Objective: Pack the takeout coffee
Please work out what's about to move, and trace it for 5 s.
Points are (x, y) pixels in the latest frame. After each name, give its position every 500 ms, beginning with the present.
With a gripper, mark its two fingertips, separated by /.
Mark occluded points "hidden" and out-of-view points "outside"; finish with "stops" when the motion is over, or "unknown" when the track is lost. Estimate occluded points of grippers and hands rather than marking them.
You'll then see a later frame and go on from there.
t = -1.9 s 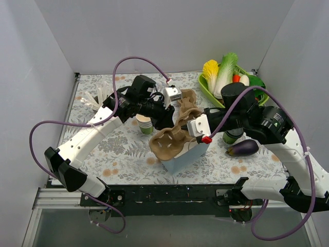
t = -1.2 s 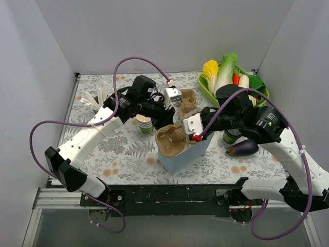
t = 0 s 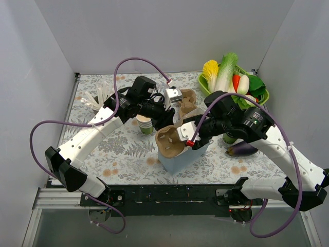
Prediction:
brown pulp cup carrier: (180, 136) (180, 136) (182, 132) (184, 135) (184, 136) (186, 140) (189, 139) (190, 140) hidden hidden (195, 145)
light blue paper bag: (184, 145) (184, 145) (184, 145) (184, 145) (185, 145) (186, 146) (189, 145) (191, 146) (193, 147) stops
robot's left gripper: (174, 125)/(176, 131) (174, 126)/(176, 131) (172, 121)/(177, 131) (172, 114)/(179, 126) (170, 111)/(177, 122) (169, 106)/(177, 118) (167, 102)/(175, 115) (165, 101)/(173, 114) (162, 101)/(171, 114) (160, 102)/(169, 115) (160, 105)/(169, 118)
robot's right gripper: (186, 141)/(182, 128) (183, 139)/(180, 130) (188, 134)/(185, 127) (192, 135)/(189, 128) (193, 136)/(190, 130) (190, 138)/(186, 133) (197, 137)/(193, 132) (201, 140)/(197, 136) (203, 146)/(199, 142) (203, 146)/(196, 140) (204, 144)/(191, 131)

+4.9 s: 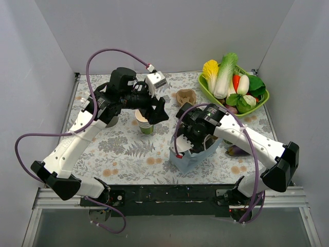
brown pulp cup carrier: (195, 145) (195, 145) (195, 145) (195, 145) (195, 145) (187, 147) (172, 151) (156, 153) (151, 156) (157, 157) (162, 156)
light blue paper bag: (195, 147) (192, 147) (193, 145) (193, 143) (193, 143) (185, 144) (171, 148) (155, 150) (151, 151) (156, 149) (160, 149)
robot's left gripper: (160, 105)/(169, 118) (163, 108)/(171, 121) (170, 112)/(177, 123) (177, 118)/(183, 127) (181, 114)/(186, 124) (183, 123)/(184, 126) (169, 129)/(169, 130) (143, 136)/(143, 137) (142, 144)/(143, 145) (151, 137)/(152, 138) (155, 131)/(156, 132)
robot's right gripper: (204, 143)/(191, 130) (193, 140)/(184, 122) (183, 121)/(185, 99) (193, 97)/(203, 76) (213, 104)/(226, 89) (214, 103)/(229, 89) (212, 104)/(226, 90) (209, 103)/(222, 90) (206, 106)/(217, 93) (191, 131)/(191, 113) (182, 157)/(176, 140)

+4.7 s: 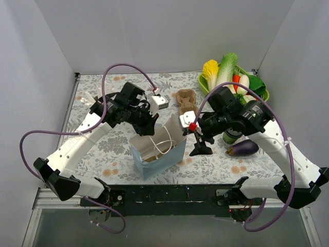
brown pulp cup carrier: (160, 156) (163, 156) (169, 172) (166, 170) (165, 162) (165, 156) (165, 155) (165, 155) hidden hidden (161, 86)
light blue paper bag: (158, 148) (162, 149) (168, 163) (163, 163) (163, 160) (168, 161) (166, 155) (164, 149) (161, 150) (161, 123) (170, 78)
robot's left gripper: (154, 134)/(154, 134) (155, 121)/(160, 131) (151, 111)/(159, 124) (145, 109)/(155, 123) (139, 89)/(153, 103) (140, 96)/(153, 110) (147, 105)/(158, 120) (153, 126)/(159, 140) (154, 132)/(155, 134) (147, 117)/(148, 118) (157, 96)/(158, 97)
robot's right gripper: (189, 154)/(183, 135) (181, 158)/(180, 157) (188, 178)/(188, 178) (181, 167)/(181, 167) (176, 150)/(176, 150) (186, 167)/(186, 167) (184, 169)/(184, 169) (181, 155)/(181, 155) (184, 158)/(179, 146) (179, 114)/(181, 95) (194, 55)/(208, 38)

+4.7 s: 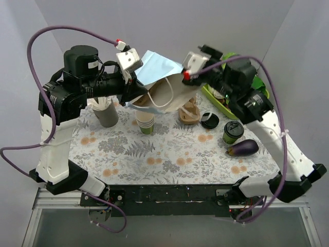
brown pulp cup carrier: (153, 92) (168, 81) (188, 86) (193, 113) (184, 148) (181, 126) (191, 147) (192, 146) (192, 146) (187, 137) (180, 131)
light blue paper bag: (163, 84) (175, 74) (185, 77) (191, 98) (182, 140) (183, 130) (188, 137) (190, 137) (193, 138) (187, 129) (184, 124)
robot's left gripper: (148, 90)/(149, 91) (160, 95)/(160, 96) (167, 68)/(168, 69) (175, 81)/(176, 82) (173, 122)/(173, 122) (179, 113)/(179, 113) (175, 118)/(179, 123) (174, 99)/(181, 111) (170, 106)/(178, 116) (139, 98)/(154, 108) (131, 99)/(147, 107)
robot's right gripper: (186, 67)/(197, 47) (197, 48)/(213, 31) (199, 84)/(210, 65) (231, 18)/(255, 3) (212, 53)/(228, 41) (216, 51)/(234, 40) (214, 57)/(231, 44) (200, 89)/(213, 70) (198, 111)/(203, 97) (196, 108)/(196, 108) (199, 106)/(199, 106)

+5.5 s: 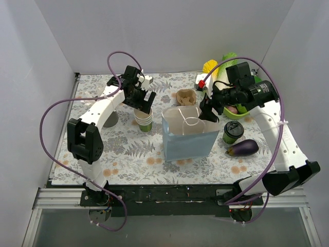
stack of green paper cups: (144, 118) (144, 115) (144, 113) (145, 111) (133, 99) (132, 97) stops
robot's left gripper: (134, 107)/(149, 113) (130, 100)/(141, 105) (137, 107)/(142, 109) (138, 107)/(139, 108) (122, 95)/(131, 98) (132, 74)/(144, 78) (166, 97)/(170, 106) (168, 105)/(171, 115) (175, 108)/(177, 118) (183, 108)/(184, 113) (180, 111)/(180, 112)
robot's right gripper: (198, 118)/(202, 103) (198, 116)/(203, 102) (198, 115)/(203, 101) (198, 115)/(203, 101) (200, 116)/(205, 102) (200, 113)/(206, 99) (204, 120)/(207, 103) (199, 121)/(199, 104) (189, 108)/(190, 104) (189, 109)/(189, 105) (193, 94)/(199, 77)

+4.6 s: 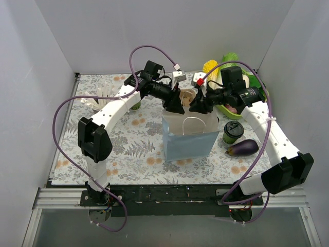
brown pulp cup carrier: hidden hidden (150, 126) (147, 136) (149, 138) hidden (161, 111) hidden hidden (166, 146) (164, 141)
light blue paper bag: (189, 134) (183, 133) (156, 127) (152, 136) (154, 143) (157, 144) (164, 117) (163, 128) (163, 144) (162, 137) (162, 137)
robot's left gripper: (183, 109)/(185, 112) (177, 111)/(178, 112) (150, 114)/(150, 115) (145, 124)/(145, 125) (152, 117)/(152, 118) (155, 128)/(155, 129) (157, 129)/(157, 129) (155, 127)/(155, 127) (155, 128)/(155, 128) (155, 120)/(155, 121) (156, 120)/(157, 121)
robot's right gripper: (188, 110)/(189, 105) (195, 94)/(202, 75) (201, 112)/(209, 96) (201, 112)/(209, 98) (200, 113)/(207, 100) (199, 110)/(206, 98) (199, 111)/(207, 99) (202, 113)/(210, 101) (200, 115)/(207, 101) (188, 137)/(184, 120) (187, 158)/(185, 154)

